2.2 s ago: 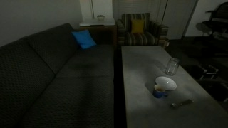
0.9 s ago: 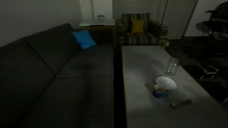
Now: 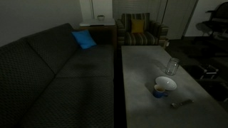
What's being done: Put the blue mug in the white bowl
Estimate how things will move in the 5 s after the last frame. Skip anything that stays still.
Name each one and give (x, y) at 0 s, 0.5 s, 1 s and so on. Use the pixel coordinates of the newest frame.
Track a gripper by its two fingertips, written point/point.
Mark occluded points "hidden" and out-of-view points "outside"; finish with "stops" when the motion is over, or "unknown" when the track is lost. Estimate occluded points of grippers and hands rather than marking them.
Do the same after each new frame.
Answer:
gripper: outside outside outside outside/(220, 37) outside/(219, 33) outside/(215, 40) (217, 46)/(200, 55) (215, 47)/(198, 55) (212, 50)/(195, 59) (202, 58)/(186, 65) (193, 64)/(178, 70)

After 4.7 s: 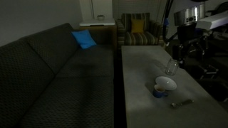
gripper: (198, 61)/(183, 68) (189, 67)/(175, 73) (187, 69)/(173, 74) (180, 78)/(171, 84) (178, 83)/(171, 89) (178, 85)/(171, 92) (175, 90)/(167, 96) (173, 91)/(166, 97) (171, 93)/(167, 97) (169, 95)/(168, 96) (168, 95)/(167, 96)

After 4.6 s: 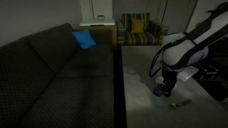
blue mug: (159, 90) (161, 86) (162, 83) (166, 79) (167, 79) (168, 79) (170, 80) (170, 80) (170, 80) (171, 80) (167, 78)
gripper: (169, 96)/(167, 96) (168, 94)/(167, 95) (170, 88)/(168, 89) (175, 83)/(173, 84) (176, 84)/(175, 85) (177, 84)/(176, 85) (179, 85)/(177, 86) (181, 86)/(180, 87) (179, 86)/(177, 87) (178, 86)/(177, 86) (175, 83)/(174, 84)

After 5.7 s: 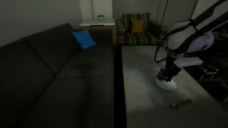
blue mug: (162, 75) (164, 77) (165, 79) (167, 80) (168, 81) (168, 79) (165, 75) (165, 75) (166, 78) (168, 79) (169, 80)
gripper: (169, 81)/(167, 81) (171, 82)/(170, 82) (171, 85)/(170, 85) (177, 90)/(175, 90) (176, 88)/(174, 88) (175, 88)/(173, 88) (170, 81)/(169, 80) (169, 81)/(167, 81) (171, 85)/(170, 85) (174, 85)/(172, 85) (175, 87)/(173, 87)

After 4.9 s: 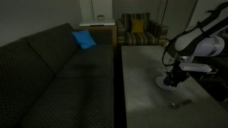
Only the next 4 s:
gripper: (175, 87)/(173, 87) (175, 87)/(173, 87) (175, 87)/(173, 87) (175, 87)/(173, 87) (176, 87)/(172, 87) (177, 87)/(171, 86) (177, 82)/(165, 81) (175, 84)/(162, 82) (181, 91)/(167, 88)

